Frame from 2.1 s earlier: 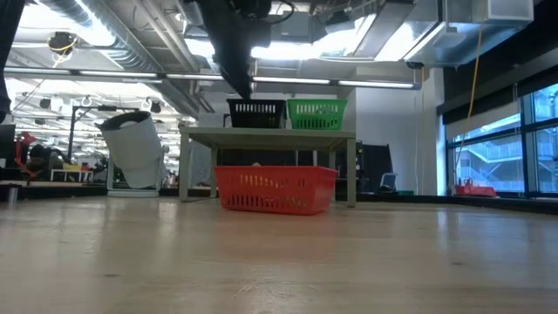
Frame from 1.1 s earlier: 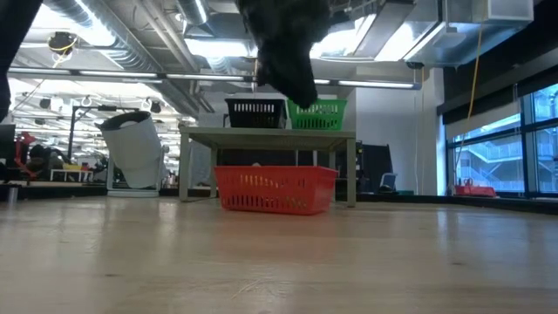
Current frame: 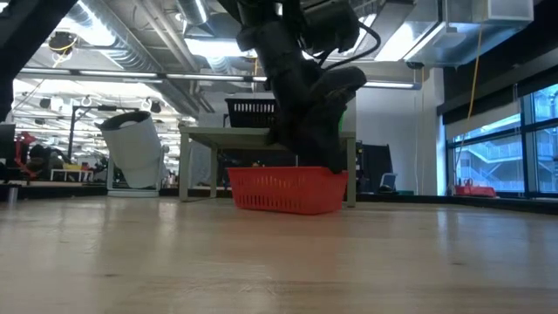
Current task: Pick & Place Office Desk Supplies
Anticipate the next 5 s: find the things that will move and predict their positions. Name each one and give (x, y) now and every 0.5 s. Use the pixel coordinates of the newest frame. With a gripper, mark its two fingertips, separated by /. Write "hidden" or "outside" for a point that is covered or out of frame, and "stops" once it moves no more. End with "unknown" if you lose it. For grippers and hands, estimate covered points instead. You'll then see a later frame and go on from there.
red plastic basket: (288, 190) (293, 190) (298, 189) (298, 189) (282, 188) (232, 120) (196, 84) (174, 69) (184, 85) (194, 102) (199, 109)
robot's left gripper: (327, 174)/(336, 170) (320, 179)/(328, 175) (303, 190)/(310, 188) (294, 200)/(301, 200) (272, 204)/(272, 204) (211, 135)/(211, 135) (170, 65)/(170, 65) (154, 78)/(154, 78) (175, 98)/(175, 98) (180, 105)/(180, 105) (181, 117)/(181, 117)

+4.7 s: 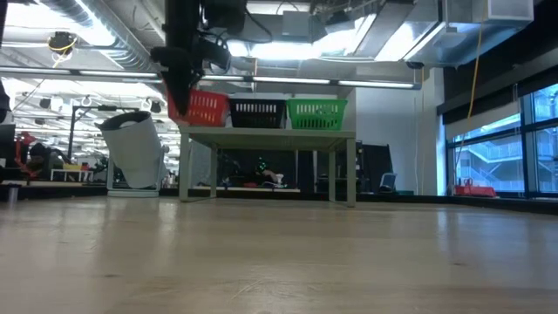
robot's left gripper: (183, 112)/(183, 112) (185, 117)/(184, 117) (188, 117)/(188, 117) (188, 117)/(188, 117) (199, 107)/(197, 106) (194, 86)/(191, 83) outside outside outside outside (122, 6)/outside
robot's right gripper: outside outside outside outside outside outside outside outside (489, 34)/(488, 37) (489, 55)/(489, 56) outside

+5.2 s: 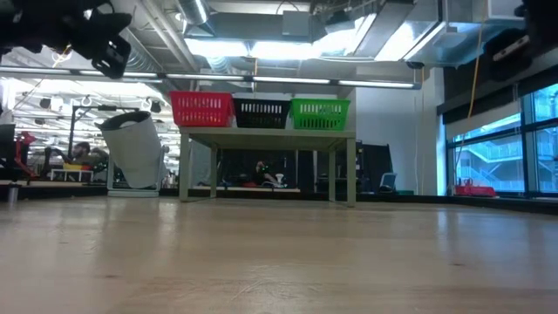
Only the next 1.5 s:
robot's left gripper: (127, 17)/outside (150, 46)/(138, 33) (142, 63)/(129, 50) (142, 65)/(128, 53)
robot's right gripper: outside (475, 22)/(474, 22) (467, 40)/(467, 40) (467, 48)/(467, 48)

